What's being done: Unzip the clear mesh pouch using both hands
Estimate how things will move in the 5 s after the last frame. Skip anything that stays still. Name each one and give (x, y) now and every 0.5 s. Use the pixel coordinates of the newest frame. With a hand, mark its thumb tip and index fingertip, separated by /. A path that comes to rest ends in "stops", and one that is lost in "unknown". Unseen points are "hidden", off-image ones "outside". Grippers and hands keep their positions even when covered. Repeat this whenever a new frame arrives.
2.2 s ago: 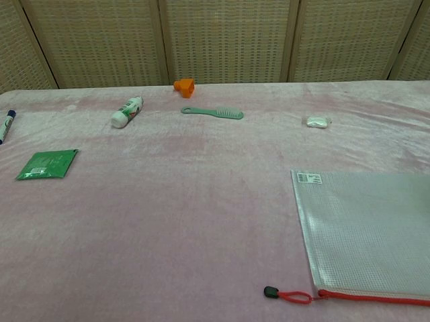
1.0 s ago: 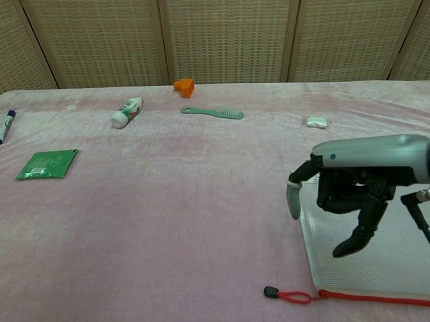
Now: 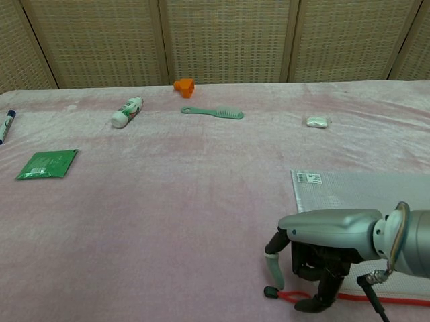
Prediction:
clear mesh pouch with red zipper: (390, 235) (390, 235) (390, 235) (390, 235) (386, 231) (375, 222) (354, 214) (335, 216) (321, 220) (320, 216) (318, 213)
left robot hand: outside outside outside outside outside outside outside outside (0, 111)/(10, 55) (91, 144)/(113, 93) (173, 160)/(195, 119)
right robot hand: (296, 307)/(281, 288) (297, 303)/(286, 290) (297, 304)/(291, 295) (297, 305)/(295, 299) (290, 285)/(290, 280) (279, 239)/(279, 233) (258, 153)/(258, 148) (240, 105)/(240, 100) (228, 92)/(229, 87) (226, 81)/(228, 76) (222, 67)/(224, 63)

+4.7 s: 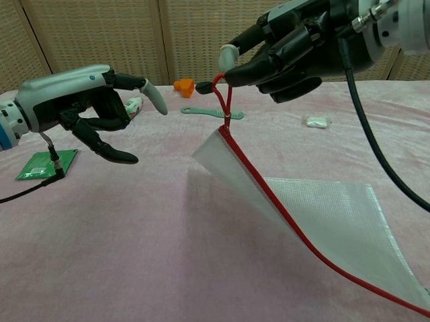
clear mesh pouch with red zipper: (319, 215) (318, 211) (316, 212) (318, 209) (316, 203) (307, 189) (293, 175) (279, 157) (267, 131) (239, 91) (220, 71)
left robot hand: (136, 160)/(165, 113) (197, 160)/(215, 123) (217, 135)/(224, 121) (220, 128)/(226, 119) (225, 114)/(229, 108) (224, 95)/(228, 89) (226, 74)/(230, 67) (228, 55)/(232, 49) (225, 34)/(229, 28) (201, 6)/(206, 5) (167, 0)/(172, 0)
right robot hand: (226, 76)/(227, 72) (220, 61)/(222, 56) (229, 66)/(230, 60) (237, 63)/(238, 57) (250, 73)/(250, 68) (263, 106)/(263, 100) (265, 117)/(266, 111) (266, 124)/(268, 118) (278, 136)/(279, 130) (303, 144)/(303, 138) (335, 146)/(334, 142)

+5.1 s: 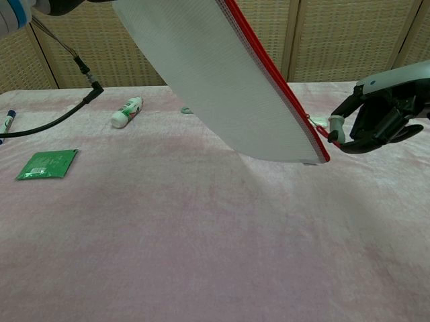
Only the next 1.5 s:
clear mesh pouch with red zipper: (216, 68) (212, 59) (209, 56) (162, 121)
left robot hand: (160, 0)/(165, 0) (142, 0)/(147, 0) (138, 0)/(143, 0) (121, 0)/(129, 0)
right robot hand: (341, 147)/(340, 142) (364, 153)/(363, 148) (364, 156)/(363, 151) (380, 169)/(339, 109)

